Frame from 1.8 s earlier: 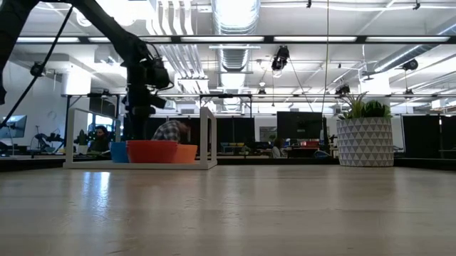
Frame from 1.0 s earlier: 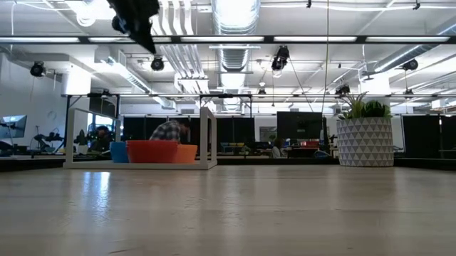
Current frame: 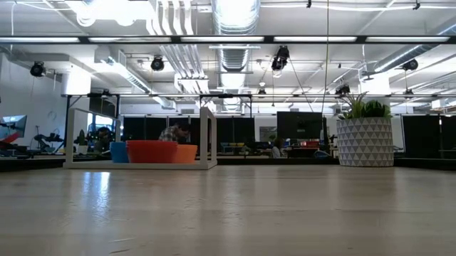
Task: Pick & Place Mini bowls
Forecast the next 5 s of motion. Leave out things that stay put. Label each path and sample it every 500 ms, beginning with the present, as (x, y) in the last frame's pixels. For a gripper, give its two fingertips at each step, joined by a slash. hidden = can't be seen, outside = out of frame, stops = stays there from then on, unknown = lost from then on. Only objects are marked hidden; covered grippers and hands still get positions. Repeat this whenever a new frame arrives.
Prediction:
robot's right gripper: outside outside outside outside outside outside outside outside outside (327, 37)/(327, 37) (249, 121)/(249, 121)

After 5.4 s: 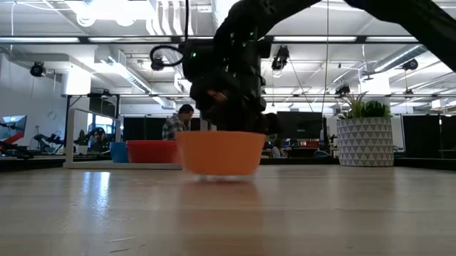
orange mini bowl: (221, 152) (207, 157) (199, 160) (199, 161) (199, 161) (199, 161) (199, 161) (199, 161) (199, 161) (182, 159) (174, 134)
robot's left gripper: outside outside outside outside outside (170, 8)/(167, 1) (186, 70)/(184, 68) (189, 120)/(188, 120) (191, 146)/(190, 147) (184, 156)/(183, 156) (174, 101)/(174, 101)
robot's right gripper: (240, 162)/(240, 162) (224, 159)/(224, 159) (217, 152)/(224, 156) (228, 105)/(233, 109) (244, 17)/(247, 24) outside outside outside stops

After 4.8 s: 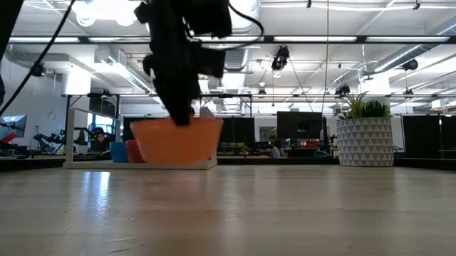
orange mini bowl: (177, 141) (170, 123) (166, 111) (174, 127) (177, 140) (176, 145) (178, 151) stops
robot's left gripper: (183, 132)/(183, 132) (161, 83)/(161, 83) (155, 106)/(155, 106) (165, 128)/(165, 128) (164, 131)/(166, 131) (167, 120)/(171, 119) (163, 133)/(163, 133) (166, 91)/(166, 91) (155, 2)/(155, 2) outside outside

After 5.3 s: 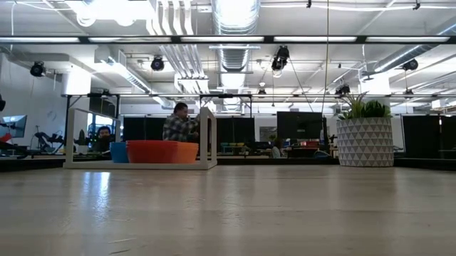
robot's left gripper: outside outside outside outside outside (113, 30)/(113, 30) (119, 58)/(119, 58) (118, 65)/(118, 65) (118, 69)/(118, 69) stops
robot's right gripper: outside outside outside outside outside (383, 5)/(383, 5) (382, 17)/(382, 17) (382, 21)/(382, 21) (380, 31)/(380, 31) stops

